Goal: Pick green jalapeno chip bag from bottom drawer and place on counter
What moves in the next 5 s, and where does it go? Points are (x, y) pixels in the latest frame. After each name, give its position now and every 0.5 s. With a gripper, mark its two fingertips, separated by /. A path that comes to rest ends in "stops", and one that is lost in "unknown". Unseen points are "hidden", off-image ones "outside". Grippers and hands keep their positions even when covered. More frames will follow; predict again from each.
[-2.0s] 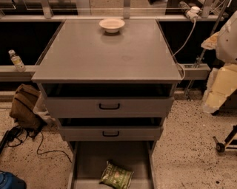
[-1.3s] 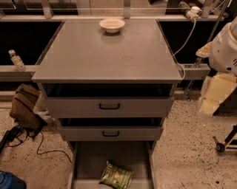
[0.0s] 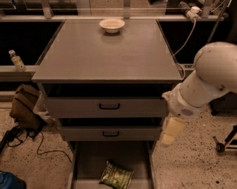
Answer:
robot gripper with tan fingers: (164, 146)/(162, 96) (138, 164)/(136, 116) (130, 169)/(129, 122) (122, 173)/(124, 127) (107, 178)/(116, 137) (104, 176)/(116, 139) (101, 175)/(116, 140) (106, 179)/(121, 146) (115, 183)/(131, 152) (117, 185)/(134, 156) (116, 187)/(132, 161)

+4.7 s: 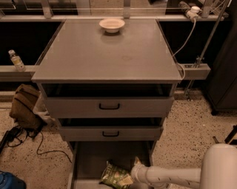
green jalapeno chip bag: (117, 176) (117, 176) (116, 176) (115, 175) (116, 174) (115, 174) (115, 164) (116, 154) (116, 154) (117, 154) (117, 152)
robot gripper with tan fingers: (118, 184)/(136, 157) (114, 188)/(130, 163) (112, 188)/(128, 165) (113, 188)/(127, 167) (114, 184)/(125, 168) (115, 182)/(123, 170) (117, 173)/(124, 163) (119, 163)/(126, 153) (119, 164)/(126, 153) (120, 163)/(127, 153) (120, 163)/(127, 152)

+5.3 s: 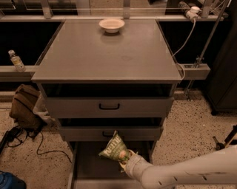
green jalapeno chip bag: (118, 151) (119, 152) (119, 146) (119, 136) (118, 126) (116, 108) (107, 68) (106, 65) (106, 58) (106, 50) (101, 48)
robot gripper with tan fingers: (120, 163)/(127, 151) (121, 165)/(129, 152) (122, 159)/(130, 146) (121, 149)/(131, 136) (121, 140)/(131, 126) (119, 122)/(129, 107) (112, 84)/(123, 65) (112, 81)/(122, 63) (112, 73)/(120, 56) (112, 65)/(119, 48) (108, 61)/(113, 45)

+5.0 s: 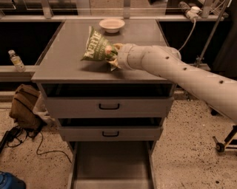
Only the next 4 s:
robot gripper with tan fingers: (108, 61)/(113, 45) (106, 62)/(112, 45) (106, 62)/(112, 46) (105, 65)/(112, 45) (104, 67)/(114, 40) (106, 68)/(120, 31) (113, 68)/(130, 21) (135, 54)/(161, 4) (153, 45)/(188, 0)

